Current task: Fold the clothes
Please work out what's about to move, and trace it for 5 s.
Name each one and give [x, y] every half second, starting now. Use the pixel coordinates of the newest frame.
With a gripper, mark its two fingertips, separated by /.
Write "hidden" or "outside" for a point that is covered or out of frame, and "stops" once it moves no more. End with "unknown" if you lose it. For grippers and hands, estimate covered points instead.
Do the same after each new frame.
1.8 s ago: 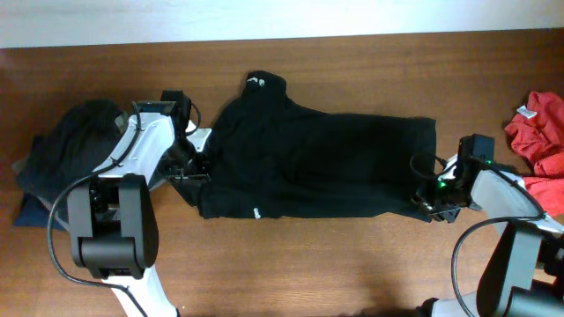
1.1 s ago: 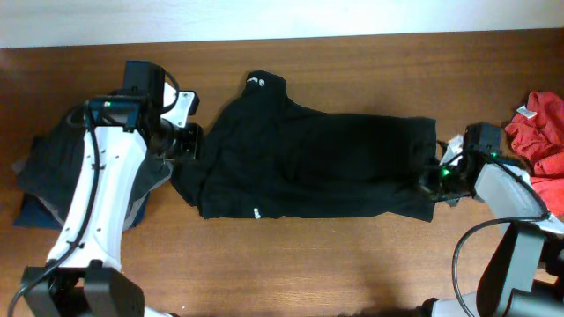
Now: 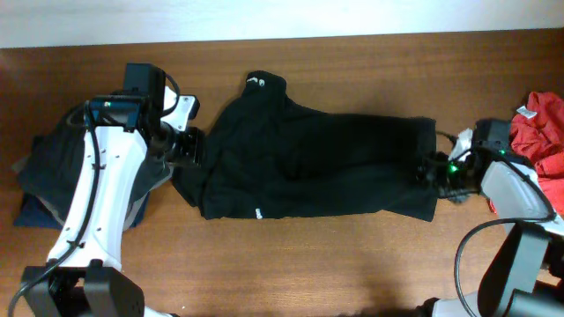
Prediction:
robot's left gripper: [182, 156]/[205, 157] [196, 193]/[216, 193] [199, 197]/[215, 197] [209, 197]/[209, 197] [209, 196]/[209, 196] [209, 197]/[209, 197] [205, 188]/[205, 188] [194, 194]/[197, 194] [183, 195]/[200, 195] [214, 112]/[231, 117] [237, 75]/[261, 82]
robot's right gripper: [414, 173]/[435, 188] [420, 192]/[442, 213] [419, 195]/[442, 216] [422, 198]/[440, 213] [431, 207]/[441, 216] [429, 211]/[429, 212] [448, 211]/[449, 212] [458, 217]/[459, 218] [450, 202]/[470, 218] [435, 139]/[451, 152] [419, 117]/[437, 127]

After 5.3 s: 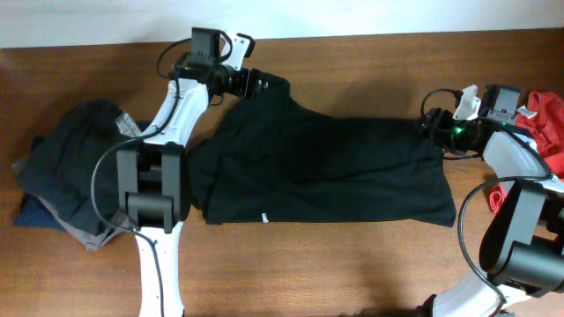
black t-shirt: [309, 165] [309, 165] [309, 165] [309, 166] [309, 168] [308, 169] [310, 178] [311, 185] stops
robot's left gripper: [241, 72]/[265, 80] [257, 81]/[261, 82] [260, 85]/[260, 85] [256, 90]/[256, 90] [250, 97]/[250, 97] [238, 98]/[238, 98] [233, 126]/[233, 126] [231, 154]/[231, 154] [218, 154]/[218, 154] [208, 166]/[217, 169] [225, 154]/[244, 159]
robot's right gripper: [415, 123]/[433, 133] [413, 127]/[431, 138] [428, 112]/[448, 122] [424, 115]/[443, 124] [426, 115]/[437, 120] [432, 123]/[432, 123] [437, 130]/[437, 130] [442, 164]/[442, 164] [450, 174]/[450, 175] [447, 172]/[461, 180] [434, 165]/[452, 177]

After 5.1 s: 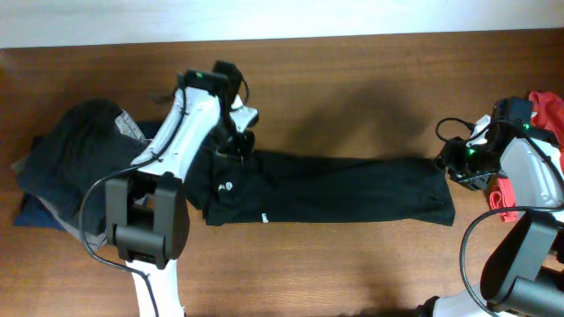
black t-shirt: [309, 187] [309, 187] [309, 187] [308, 187] [304, 187] [345, 179] [320, 181] [307, 182] stops
robot's left gripper: [231, 163]/[247, 168] [243, 183]/[248, 185] [224, 142]/[249, 148] [194, 130]/[221, 134] [191, 130]/[218, 134] [174, 136]/[203, 138] [174, 138]/[202, 140] [174, 140]/[202, 142] [173, 139]/[202, 141] [173, 138]/[202, 140] [167, 138]/[201, 140]
robot's right gripper: [431, 164]/[449, 176] [426, 163]/[447, 177] [436, 172]/[464, 191] [425, 188]/[451, 200] [413, 192]/[414, 192] [460, 162]/[461, 163] [393, 160]/[394, 160] [345, 169]/[346, 169] [352, 162]/[365, 163] [349, 177]/[349, 177] [308, 203]/[308, 203]

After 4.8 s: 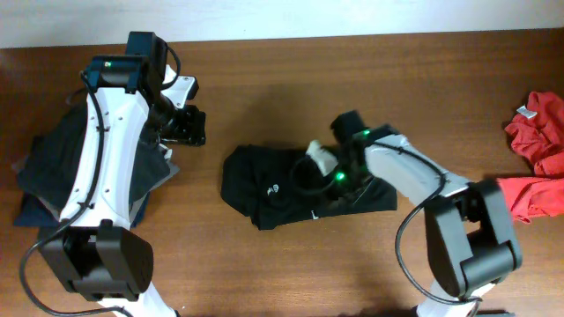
black t-shirt: [305, 183] [305, 183] [305, 183] [302, 184] [285, 185] [285, 185] [280, 186] [244, 160] [263, 175] stops
robot's left gripper: [172, 138]/[203, 141] [182, 145]/[215, 144] [216, 179]/[243, 173] [234, 186]/[234, 186] [199, 190]/[221, 181] [221, 186]/[248, 182] [235, 191]/[235, 191] [235, 137]/[235, 137] [280, 168]/[294, 174] [252, 144]/[277, 153] [258, 185]/[258, 185]
robot's right gripper: [309, 209]/[309, 209] [325, 168]/[329, 167] [371, 156]/[378, 158] [371, 157]/[378, 159] [372, 158]/[379, 160] [373, 158]/[380, 160] [373, 159]/[380, 161] [373, 159]/[380, 161] [373, 160]/[380, 162] [371, 161]/[380, 163] [359, 162]/[368, 163]

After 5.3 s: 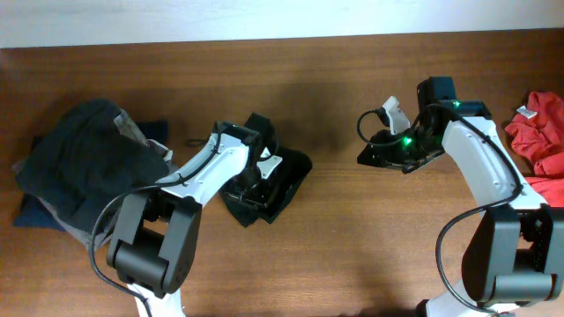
black t-shirt: [263, 176] [262, 176] [263, 176] [265, 177] [265, 180] [265, 181] [278, 189] [275, 189] [184, 136] [107, 132] [94, 134]
robot's left gripper: [261, 207]/[261, 207] [247, 127]/[256, 129] [221, 133]/[234, 134] [232, 141]/[250, 143] [242, 154]/[258, 154] [229, 154]/[240, 154] [260, 174]/[267, 176] [259, 178]/[260, 178] [164, 126]/[166, 127] [64, 147]/[67, 145] [50, 191]/[76, 164]
robot's right gripper: [359, 160]/[368, 161] [332, 148]/[332, 148] [290, 152]/[290, 152] [297, 173]/[305, 172] [334, 162]/[350, 159] [334, 162]/[350, 160] [334, 163]/[350, 160] [335, 163]/[351, 161] [336, 164]/[352, 161] [336, 165]/[352, 162] [337, 169]/[353, 167]

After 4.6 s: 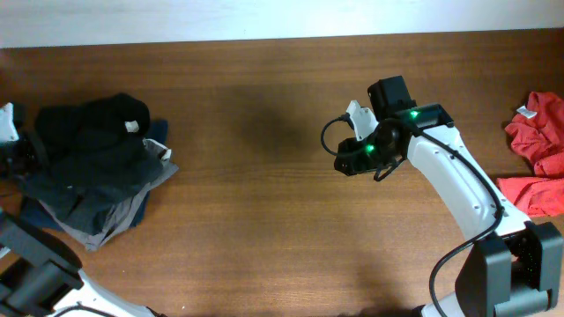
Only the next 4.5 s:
black t-shirt: [93, 134] [94, 134] [94, 136] [98, 138] [104, 141] hidden hidden hidden hidden hidden
robot's left gripper: [65, 153]/[68, 151] [40, 194]/[69, 164] [44, 108]/[44, 108] [100, 148]/[100, 148] [134, 111]/[153, 114] [134, 140]/[189, 154] stops
robot's right gripper: [336, 167]/[352, 164] [337, 170]/[353, 167] [337, 169]/[353, 167] [337, 170]/[351, 168] [343, 144]/[358, 139] [374, 141]/[424, 122] [367, 137]/[416, 120] [411, 154]/[472, 142] [412, 217]/[463, 218] [394, 217]/[438, 220]

